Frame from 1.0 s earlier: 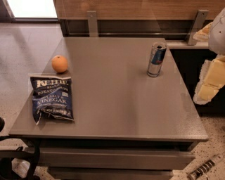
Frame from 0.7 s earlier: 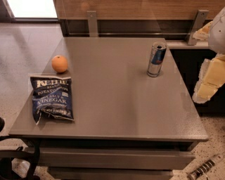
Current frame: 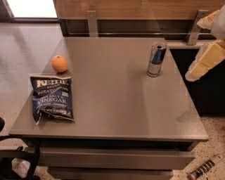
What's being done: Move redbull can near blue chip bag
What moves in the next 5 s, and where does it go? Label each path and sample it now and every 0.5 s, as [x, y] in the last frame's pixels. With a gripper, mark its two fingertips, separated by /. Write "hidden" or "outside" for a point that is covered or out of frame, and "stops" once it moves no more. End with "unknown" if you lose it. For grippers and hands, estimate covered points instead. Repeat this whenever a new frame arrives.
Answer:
Red Bull can: [156, 59] [156, 59] [156, 59] [156, 59] [156, 59] [156, 59] [155, 60] [153, 61] [152, 61] [153, 58] [154, 56]
robot gripper: [187, 78]/[198, 24] [175, 73]/[193, 30] [163, 68]/[187, 36] [155, 68]/[181, 42] [151, 70]/[175, 44] [146, 71]/[166, 48] [146, 66]/[159, 52] [147, 63]/[155, 54] [146, 63]/[154, 54] [146, 59]/[155, 52] [146, 58]/[155, 50]

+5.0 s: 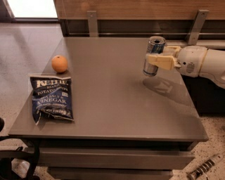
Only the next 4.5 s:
Red Bull can: [154, 56] [145, 64] [132, 75] [115, 83] [99, 90] [94, 92] [91, 91] [91, 91] [90, 91] [89, 91]
robot gripper: [146, 58]/[155, 50] [137, 67]/[146, 57] [124, 81]/[134, 67] [107, 91]/[114, 74] [92, 98]/[97, 80] [87, 99]/[90, 82] [84, 97]/[88, 82] [84, 96]/[88, 81] [83, 96]/[87, 81] [82, 96]/[86, 81]

